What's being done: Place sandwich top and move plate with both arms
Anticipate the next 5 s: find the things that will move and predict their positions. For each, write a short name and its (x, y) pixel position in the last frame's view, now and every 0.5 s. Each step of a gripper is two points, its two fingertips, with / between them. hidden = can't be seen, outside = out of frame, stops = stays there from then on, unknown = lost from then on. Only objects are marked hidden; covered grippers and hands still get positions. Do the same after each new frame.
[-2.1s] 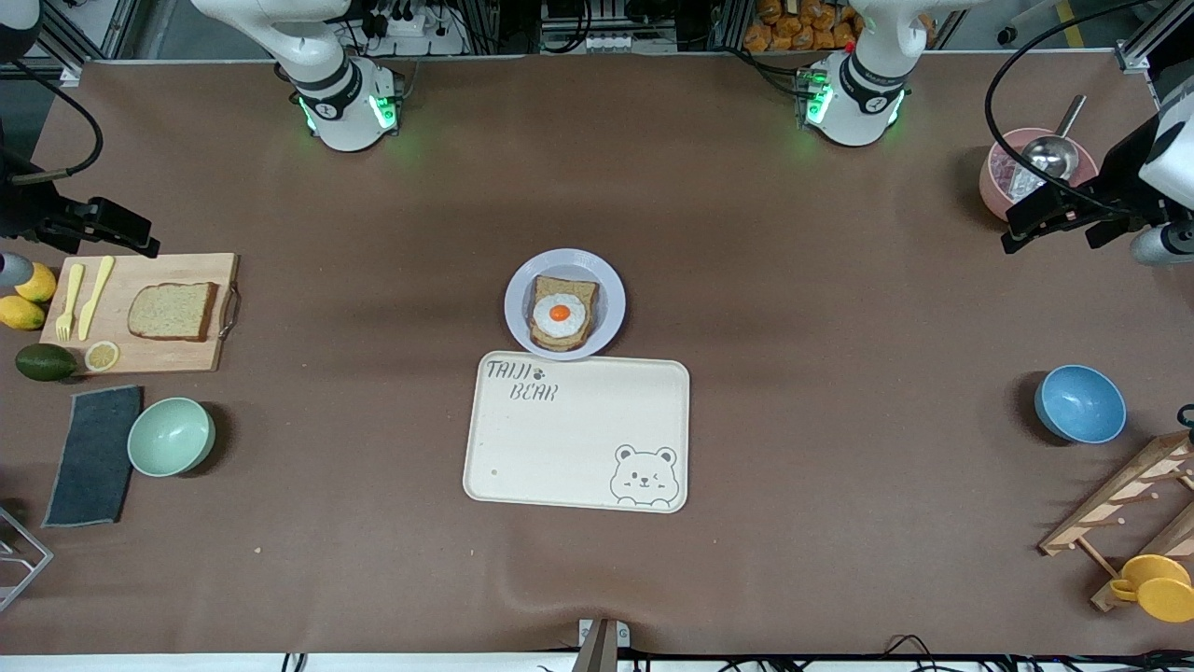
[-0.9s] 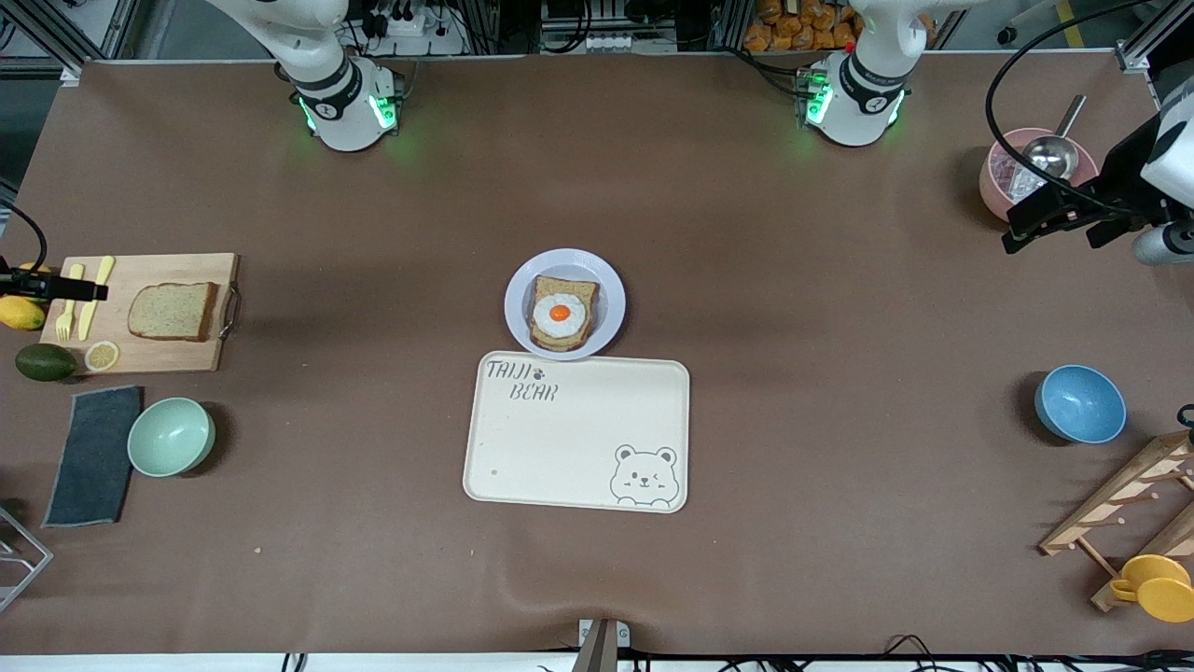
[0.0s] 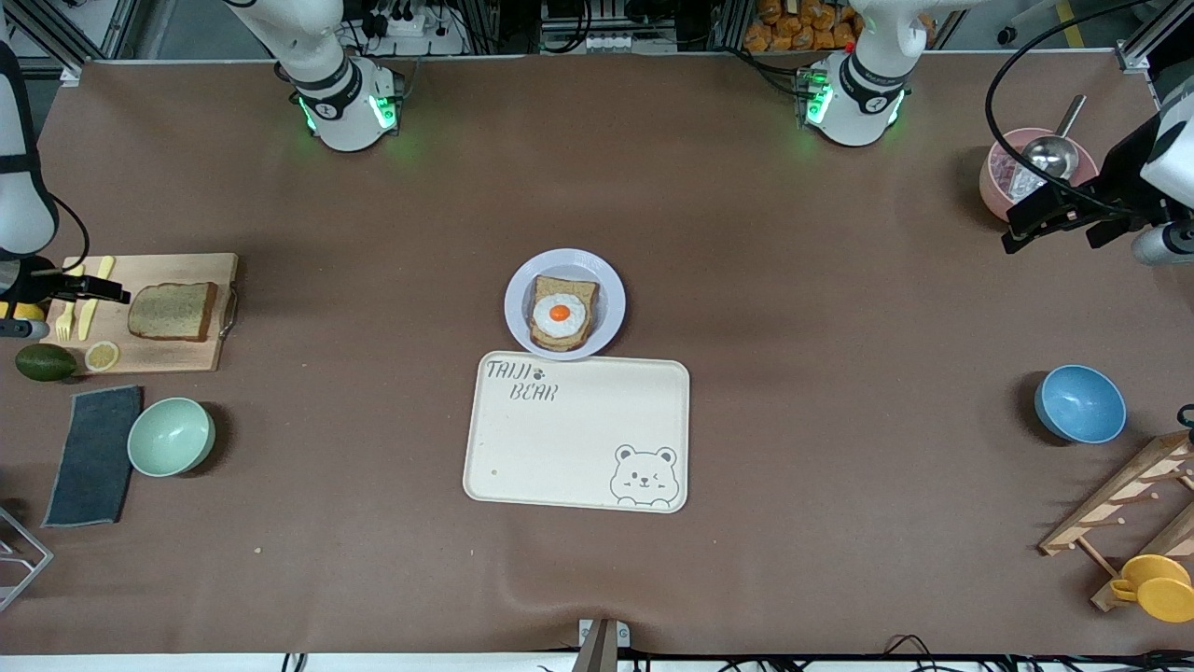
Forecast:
plain bread slice: (173, 312) (173, 312) (173, 312) (173, 312) (173, 312) (172, 312) (170, 312) (165, 314) (148, 323) (162, 327) (238, 331)
robot's right gripper: (77, 297)/(126, 298) (97, 303)/(143, 305) (112, 300)/(154, 303) (110, 302)/(152, 305) (118, 304)/(159, 306) (136, 308)/(158, 308) (136, 309)/(149, 308) (132, 312)/(135, 312) (106, 318)/(109, 318) (104, 326)/(108, 325) (187, 337)/(190, 336)

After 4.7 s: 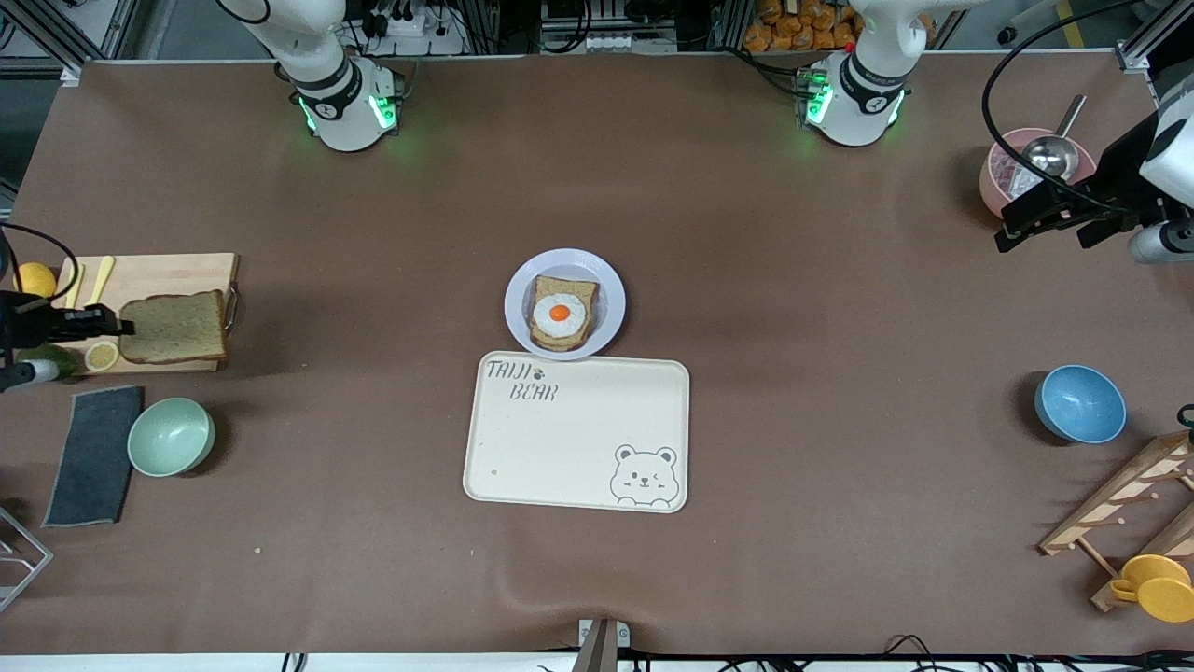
plain bread slice: (173, 327) (269, 334) (365, 320) (460, 306) (505, 302) (537, 301) (544, 303) (545, 307) stops
robot's left gripper: (1002, 245)/(1077, 241) (1002, 245)/(1077, 241) (1003, 245)/(1078, 241) (1003, 245)/(1078, 241) (1002, 246)/(1077, 242) (996, 250)/(1070, 246) (978, 274)/(1048, 269) (941, 285)/(1003, 285) (896, 308)/(950, 315) (826, 330)/(865, 334) (759, 341)/(788, 344)
robot's right gripper: (129, 329)/(133, 328) (222, 342)/(225, 340) (345, 343)/(348, 340) (442, 329)/(443, 325) (502, 337)/(502, 333) (530, 326)/(530, 322) (532, 342)/(532, 338) (533, 343)/(533, 339) (534, 341)/(534, 337) (543, 332)/(543, 328) (543, 350)/(543, 311)

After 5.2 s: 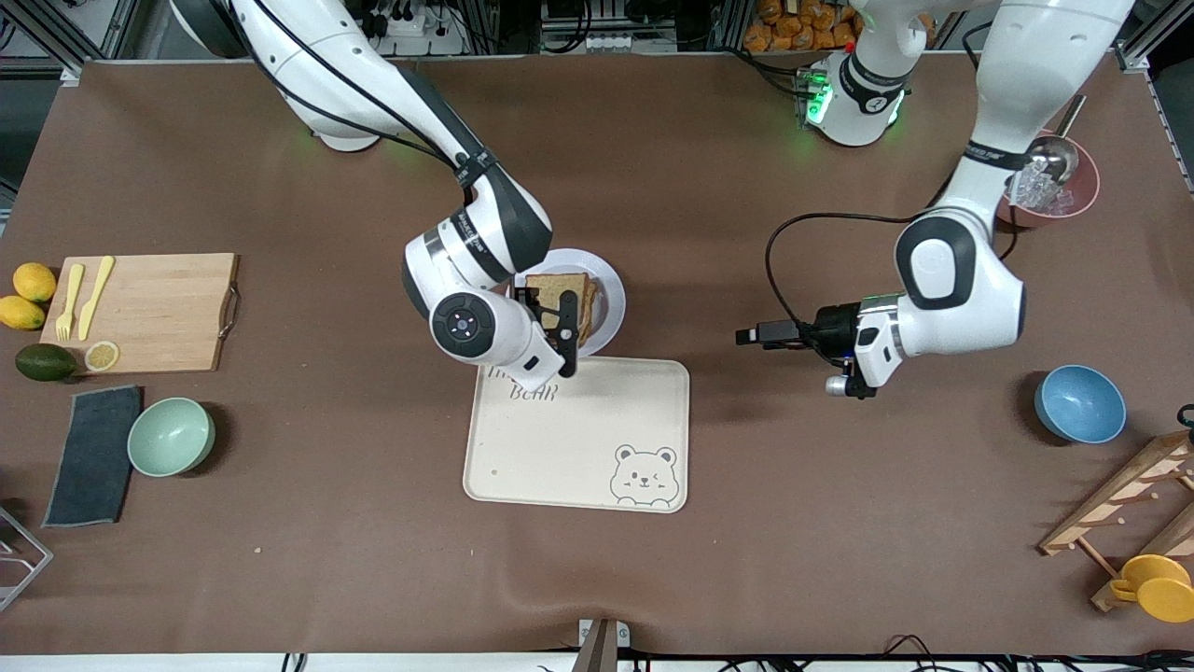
plain bread slice: (554, 306) (554, 306) (554, 306) (554, 306) (554, 306) (554, 306) (554, 303) (554, 292) (551, 301) (548, 311) (563, 344)
pale lavender plate: (565, 302) (565, 302) (565, 302) (565, 302) (565, 302) (565, 302) (563, 302) (563, 304) (560, 314) (557, 323) (573, 355)
bread slice with egg: (563, 314) (563, 314) (563, 314) (563, 314) (563, 314) (563, 314) (562, 313) (561, 313) (559, 324) (557, 334) (573, 367)
fried egg: hidden hidden hidden hidden hidden hidden hidden (558, 313) (555, 324) (553, 334) (570, 367)
robot's left gripper: (737, 340)/(762, 344) (678, 333)/(698, 337) (654, 322)/(670, 332) (642, 311)/(655, 324) (623, 310)/(634, 324) (615, 308)/(623, 320) (603, 304)/(606, 309) (605, 308)/(605, 309) (597, 309)/(597, 310) (598, 314)/(598, 315) (631, 361)/(631, 361)
robot's right gripper: (537, 361)/(538, 310) (466, 391)/(475, 336) (316, 421)/(340, 368) (204, 425)/(240, 377) (127, 436)/(178, 397) (101, 419)/(163, 409) (99, 376)/(157, 386) (82, 314)/(142, 327) (36, 258)/(108, 270) outside/(54, 221) (4, 208)/(80, 215)

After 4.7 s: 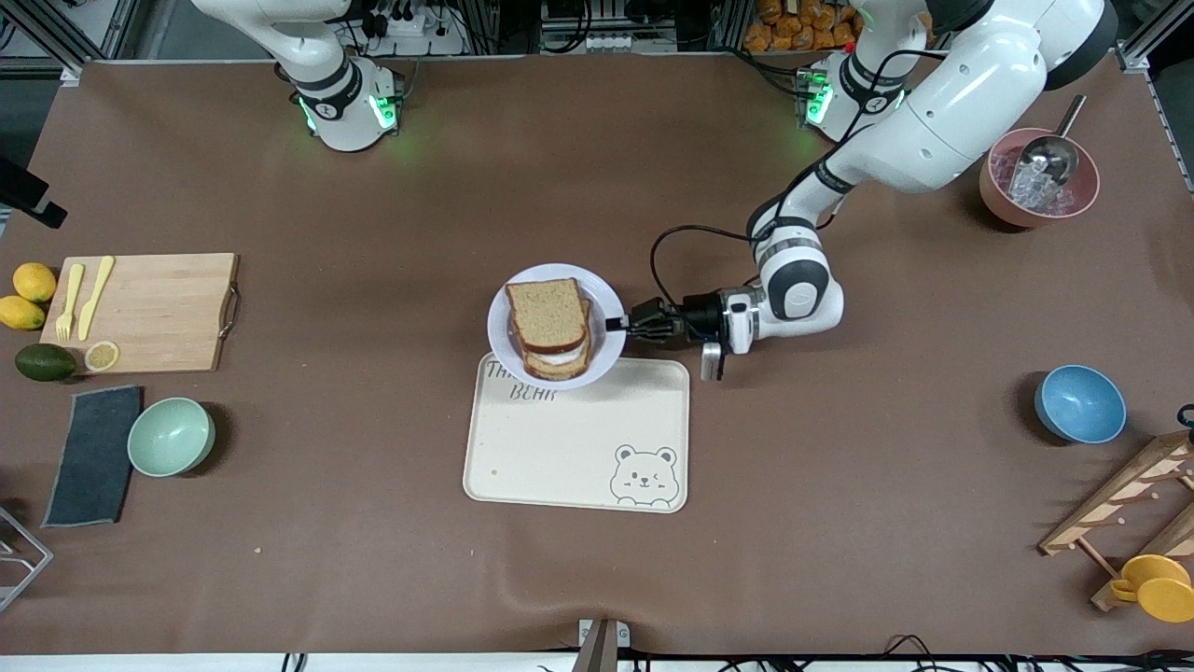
plain bread slice: (547, 314) (571, 358) (595, 402) (605, 420) stops
pale lavender plate: (556, 327) (582, 369) (608, 411) (618, 427) stops
bread slice with egg: (556, 338) (581, 381) (606, 423) (617, 439) stops
fried egg: (552, 338) (578, 381) (604, 425) (615, 442) stops
robot's left gripper: (606, 326)/(606, 327) (644, 380)/(645, 381) (657, 414)/(657, 414) (670, 424)/(671, 424) (662, 420)/(663, 420) (669, 425)/(675, 427) (679, 429)/(688, 428) (714, 435)/(730, 432) (740, 415)/(768, 412) (803, 348)/(854, 358) (933, 321)/(1008, 328)
robot's right gripper: outside/(61, 221) (10, 206)/(86, 212) (40, 211)/(117, 213) stops

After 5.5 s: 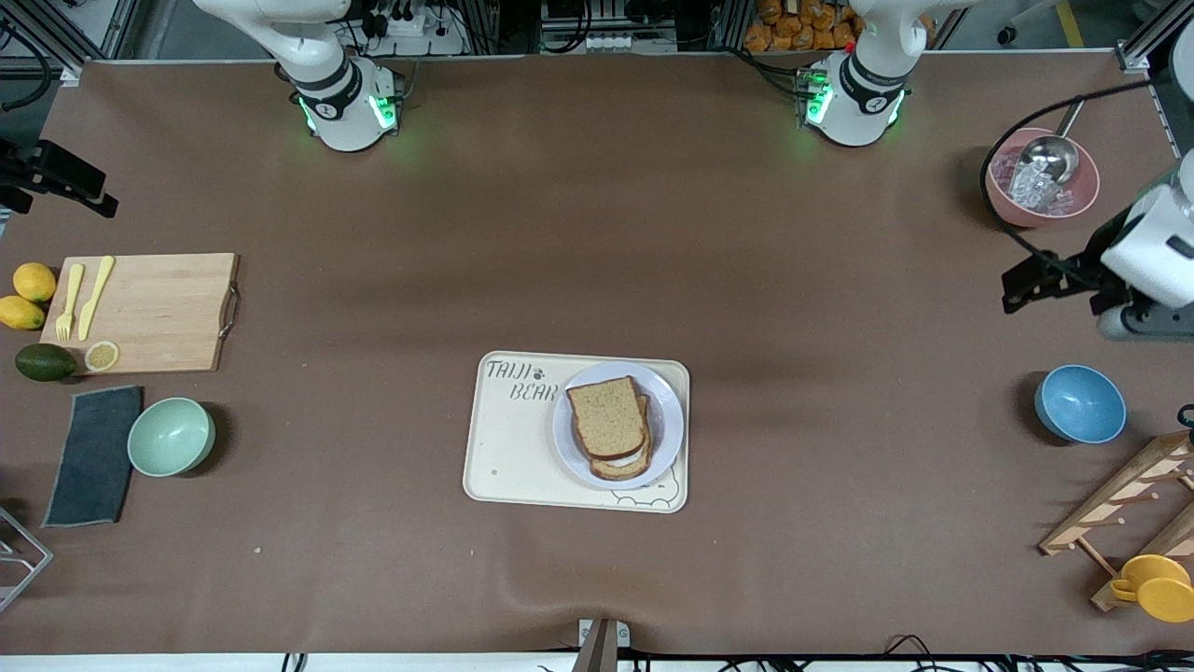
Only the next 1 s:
robot's left gripper: (1011, 303)/(1091, 303) (1009, 248)/(1087, 246) (1019, 269)/(1097, 267)

